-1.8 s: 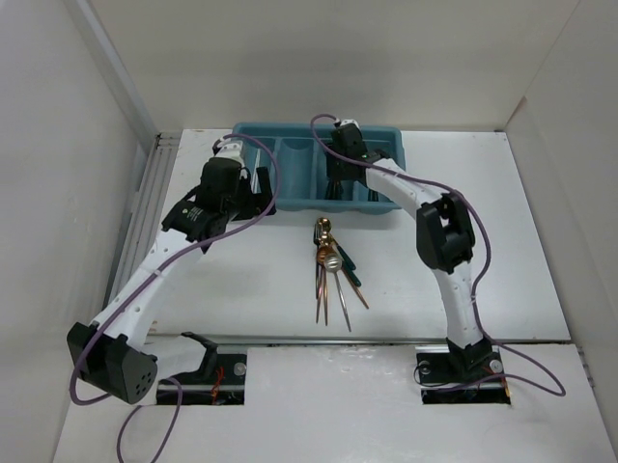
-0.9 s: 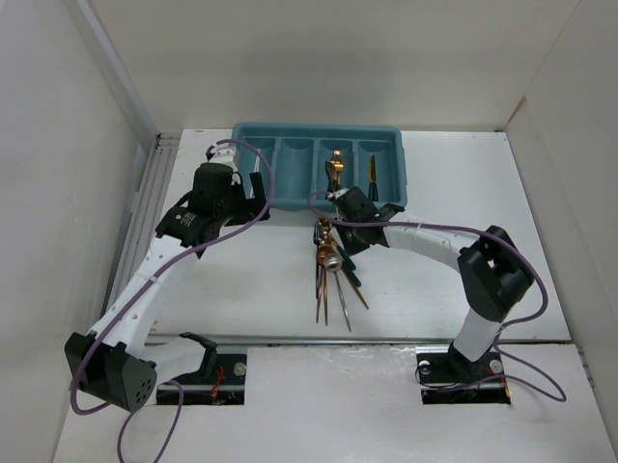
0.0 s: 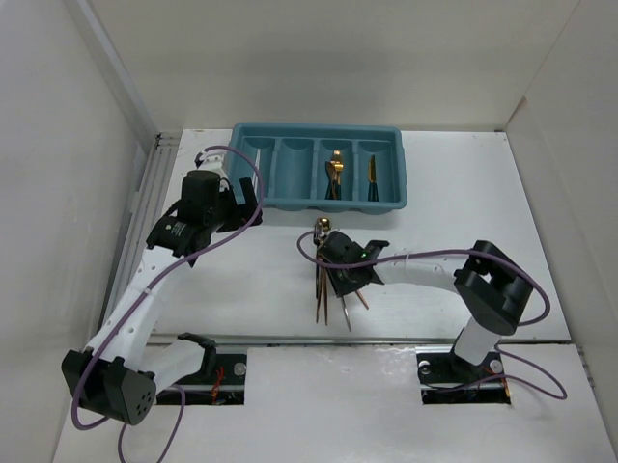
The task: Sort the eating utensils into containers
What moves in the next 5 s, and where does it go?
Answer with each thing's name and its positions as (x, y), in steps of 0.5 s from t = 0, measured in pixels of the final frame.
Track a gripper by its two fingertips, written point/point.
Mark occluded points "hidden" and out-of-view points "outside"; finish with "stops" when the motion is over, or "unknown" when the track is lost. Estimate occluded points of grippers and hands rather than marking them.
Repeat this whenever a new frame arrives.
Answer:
silver spoon: (338, 291) (344, 290) (359, 184) (340, 131) (305, 154) (297, 168) (296, 175) stops
black fork: (317, 260) (308, 262) (306, 262) stops
copper fork: (321, 284) (315, 287) (314, 287) (314, 287) (314, 287) (314, 287) (314, 287) (313, 287) (306, 285) stops
left gripper: (244, 178)/(213, 181) (241, 178)/(210, 181) (243, 174)/(212, 176) (254, 173)/(223, 173) (256, 173)/(225, 173) (278, 186)/(248, 185) (302, 219)/(271, 215) (307, 268)/(278, 261) (306, 267)/(285, 261) (306, 266)/(291, 262) (304, 266)/(293, 262)
right gripper: (338, 294)/(349, 291) (341, 289)/(349, 287) (356, 195)/(363, 195) (339, 145)/(345, 145) (303, 163)/(310, 163) (312, 171)/(326, 173) (339, 192)/(360, 196) (379, 245)/(399, 251) (392, 247)/(412, 255) (400, 248)/(419, 257) (401, 249)/(420, 258)

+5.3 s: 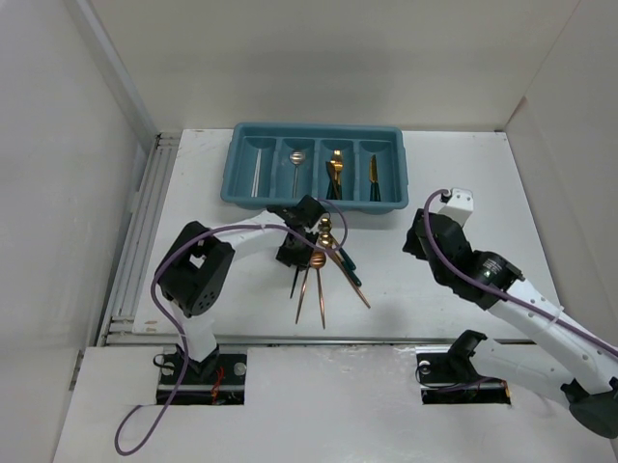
black fork: (299, 262) (291, 256) (287, 241) (298, 198) (312, 195) (316, 177) (319, 149) (333, 154) (333, 179) hidden hidden
left gripper: (301, 264)/(295, 262) (294, 257)/(288, 255) (290, 242)/(284, 240) (299, 204)/(293, 202) (312, 204)/(306, 202) (314, 196)/(299, 194) (315, 182)/(284, 179) (288, 173)/(257, 171) (285, 177)/(254, 174) (259, 175)/(228, 174) (250, 179)/(219, 179)
right gripper: (405, 250)/(424, 258) (402, 248)/(422, 254) (389, 239)/(411, 239) (339, 208)/(367, 190) (311, 193)/(330, 182) (312, 174)/(322, 171) (314, 145)/(322, 147) (330, 155)/(337, 156) (326, 173)/(345, 174) (318, 219)/(337, 219) (317, 256)/(334, 253)

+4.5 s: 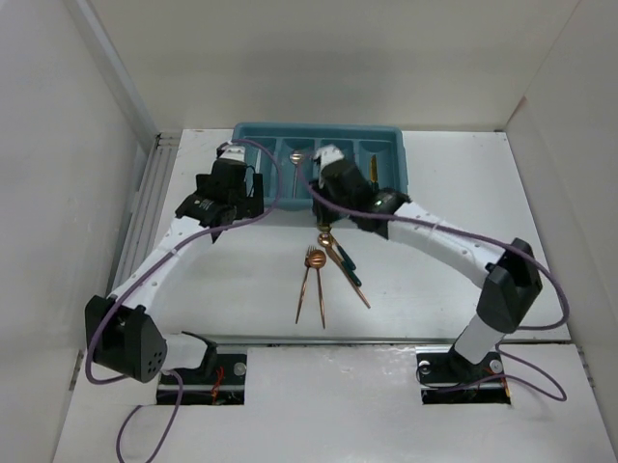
copper spoon: (319, 288) (319, 288) (319, 287) (316, 251) (295, 136) (297, 173) stops
copper fork: (305, 285) (305, 285) (303, 285) (295, 288) (295, 288) (295, 288) (295, 288) (294, 288) (294, 266) (303, 231) (303, 196)
left gripper: (258, 175)/(227, 174) (250, 179)/(219, 179) (243, 182)/(212, 183) (244, 183)/(213, 184) (246, 185)/(215, 186) (259, 202)/(226, 203) (294, 264)/(255, 262) (296, 282)/(269, 280) (297, 259)/(291, 258) (305, 220)/(299, 219) (305, 193)/(300, 193)
right gripper: (318, 221)/(337, 220) (317, 257)/(334, 254) (316, 284)/(330, 280) (312, 251)/(320, 249) (291, 152)/(300, 152) (293, 180)/(312, 182) (337, 172)/(358, 176) (381, 212)/(401, 219) (378, 216)/(397, 217) (357, 221)/(378, 206) (308, 223)/(327, 205)

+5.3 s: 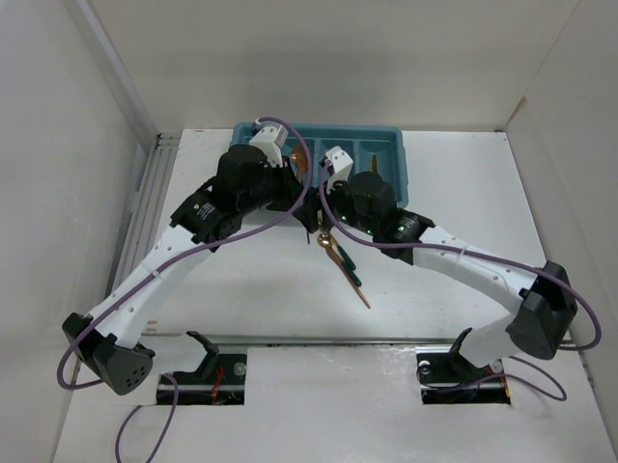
copper fork: (304, 197) (314, 170) (335, 166) (334, 176) stops
gold spoon with green handle: (336, 243) (336, 243) (336, 243) (336, 243) (336, 243) (336, 243) (338, 242) (339, 234) (332, 230) (328, 242) (328, 242)
left gripper: (306, 194)/(300, 194) (286, 149)/(257, 154) (269, 154)/(239, 159) (261, 152)/(231, 158) (239, 163)/(210, 170) (225, 167)/(197, 177) (222, 169)/(194, 178) (221, 169)/(193, 178) (218, 168)/(191, 178) stops
right gripper: (299, 212)/(312, 199) (312, 187)/(319, 184) (331, 166)/(338, 166) (330, 168)/(347, 170) (336, 237)/(353, 233) (339, 254)/(351, 249) (341, 251)/(348, 247) (343, 245)/(350, 241) (312, 186)/(318, 183) (332, 235)/(349, 228) (334, 250)/(349, 244)

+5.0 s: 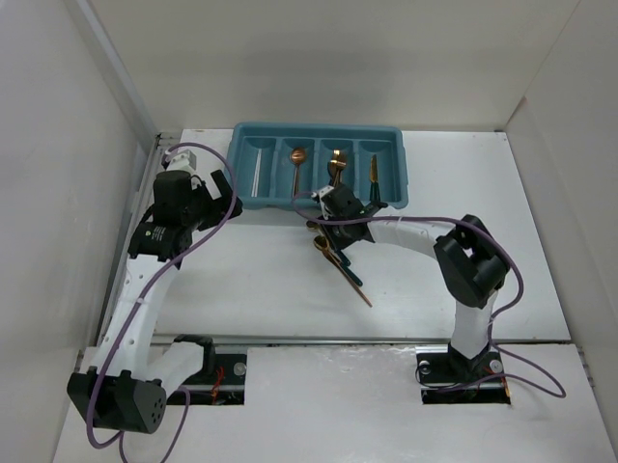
gold spoon with green handle: (328, 242) (330, 240) (340, 232) (294, 151) (297, 174) stops
copper knife: (347, 277) (347, 277) (347, 277) (347, 277) (347, 277) (347, 277) (347, 277) (347, 277) (345, 278) (337, 288) (332, 314)
right gripper: (334, 251)/(349, 244) (335, 251)/(342, 246) (348, 244)/(354, 239) (306, 175)/(312, 171) (292, 187)/(309, 189) (336, 235)/(352, 230) (352, 269)/(368, 260) (351, 270)/(365, 261) (348, 268)/(362, 260) (345, 274)/(358, 265) (344, 273)/(352, 267)

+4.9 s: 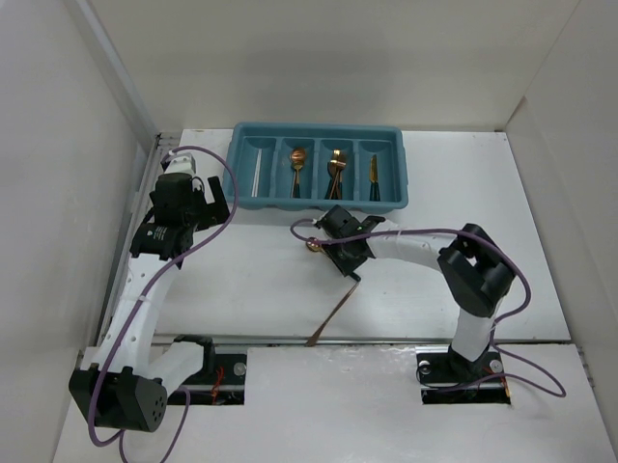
gold spoon with green handle: (333, 259) (331, 257) (302, 229) (294, 131) (298, 174) stops
copper knife: (332, 314) (330, 314) (330, 314) (330, 314) (330, 314) (330, 314) (330, 314) (331, 307) (321, 293) stops
right gripper: (345, 274)/(353, 267) (340, 268)/(346, 263) (315, 244)/(321, 239) (294, 162)/(300, 161) (289, 183)/(307, 184) (307, 269)/(335, 267) (313, 328)/(346, 322) (308, 316)/(324, 303) (286, 300)/(315, 303) (307, 299)/(323, 298) (325, 297)/(331, 293)

